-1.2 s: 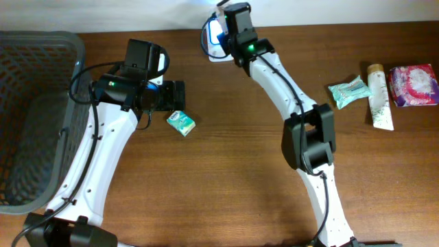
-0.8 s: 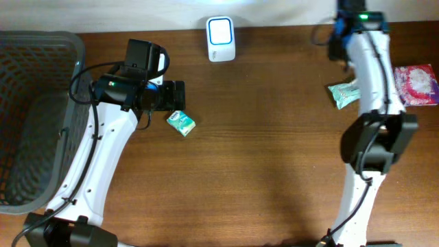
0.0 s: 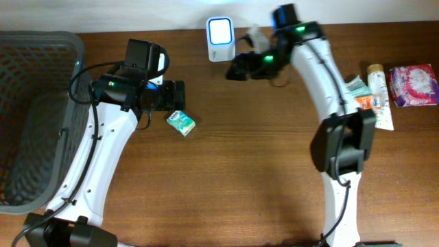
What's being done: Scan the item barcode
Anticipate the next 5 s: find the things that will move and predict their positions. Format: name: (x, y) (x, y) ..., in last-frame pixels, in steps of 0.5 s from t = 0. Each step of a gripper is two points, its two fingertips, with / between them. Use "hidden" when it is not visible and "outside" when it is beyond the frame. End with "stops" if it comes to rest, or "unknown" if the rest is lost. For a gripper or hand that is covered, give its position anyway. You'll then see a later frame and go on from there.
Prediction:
small teal tissue pack: (181, 123) (200, 109) (234, 84) (249, 74) (240, 81) hidden hidden hidden hidden hidden (378, 91)
right gripper: (228, 77)/(234, 62) (198, 98)/(197, 81) (239, 82)/(240, 75) (254, 77)/(254, 72) (246, 72)/(246, 64) (270, 54)/(273, 43) (335, 63)/(347, 58) (336, 100)/(343, 83) (333, 140)/(334, 109) (330, 150)/(330, 117) (309, 148)/(351, 139)

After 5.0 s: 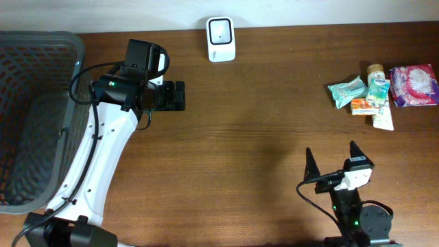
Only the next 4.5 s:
left gripper: (181, 84)/(181, 108) (181, 84)/(181, 108) (181, 84)/(181, 108) (181, 84)/(181, 108) (169, 108)/(170, 133) (120, 143)/(147, 149) (97, 156)/(140, 150) (102, 157)/(144, 153) stops
right gripper: (308, 148)/(353, 141) (307, 149)/(347, 150) (308, 148)/(350, 147) (309, 148)/(353, 145) stops

